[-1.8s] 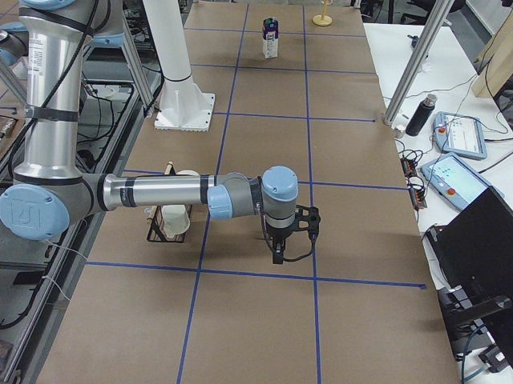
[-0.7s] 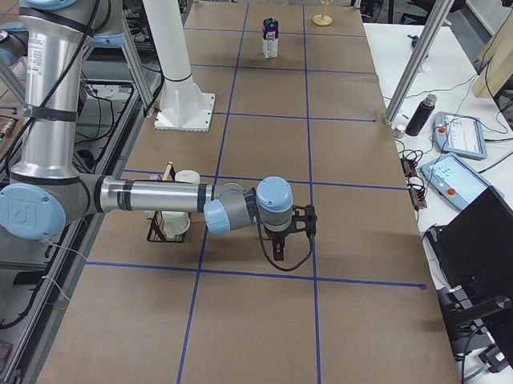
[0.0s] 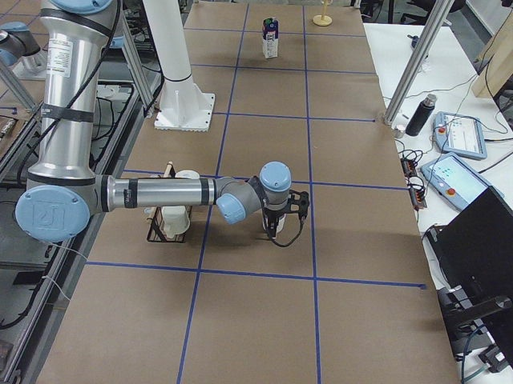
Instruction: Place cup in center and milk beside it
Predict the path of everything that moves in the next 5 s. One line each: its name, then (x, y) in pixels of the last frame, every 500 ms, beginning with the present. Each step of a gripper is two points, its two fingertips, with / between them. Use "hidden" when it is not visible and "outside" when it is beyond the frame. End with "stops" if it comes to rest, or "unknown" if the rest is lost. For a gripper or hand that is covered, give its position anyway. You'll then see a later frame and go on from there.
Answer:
white cup: (274, 223) (274, 223) (274, 223) (274, 220) (280, 176) (284, 135) (281, 119) (280, 107) (282, 108) (285, 110) (287, 111)
robot's right gripper: (276, 209)/(273, 232) (274, 211)/(267, 232) (273, 211)/(265, 229) (269, 218)/(268, 220) (280, 186)/(280, 186) (282, 129)/(282, 129) (275, 105)/(275, 105) (279, 107)/(279, 108) (286, 108)/(286, 108) (286, 108)/(286, 110) (288, 97)/(287, 109)

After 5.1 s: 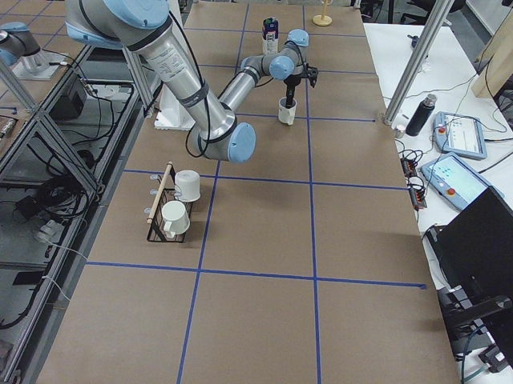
blue and white milk carton: (270, 38) (270, 38) (270, 38) (270, 38) (270, 38) (271, 38) (277, 40) (282, 42) (281, 59) (280, 76) (276, 82)
robot's left gripper: outside/(278, 2) (271, 8)/(276, 13) (268, 15)/(273, 22) (270, 20)/(274, 27) (270, 23)/(274, 31) (269, 25)/(273, 32) (271, 28)/(273, 32) (282, 30)/(284, 34) (282, 47)/(283, 52) (281, 65)/(282, 70) (276, 75)/(276, 80)
robot's right gripper: (288, 97)/(287, 110) (285, 112)/(283, 127) (280, 119)/(279, 135) (278, 123)/(277, 138) (278, 123)/(277, 138) (278, 123)/(277, 138) (279, 123)/(277, 138) (281, 134)/(279, 150) (278, 164)/(278, 181) (272, 185)/(274, 204) (270, 188)/(272, 207)

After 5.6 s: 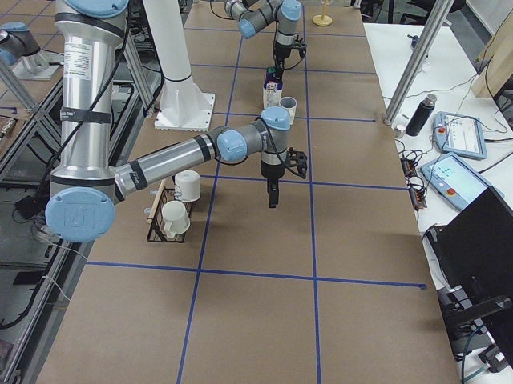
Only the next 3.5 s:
robot's left gripper: (275, 76)/(275, 82) (277, 62)/(278, 71) (280, 36)/(282, 44) (282, 17)/(280, 26) (286, 7)/(282, 14) (285, 5)/(282, 11) stops
robot's right gripper: (270, 188)/(272, 207) (271, 188)/(273, 207) (272, 189)/(274, 208) (274, 194)/(277, 214) (273, 208)/(277, 233) (270, 212)/(274, 237) (272, 213)/(276, 238) (274, 218)/(278, 242)

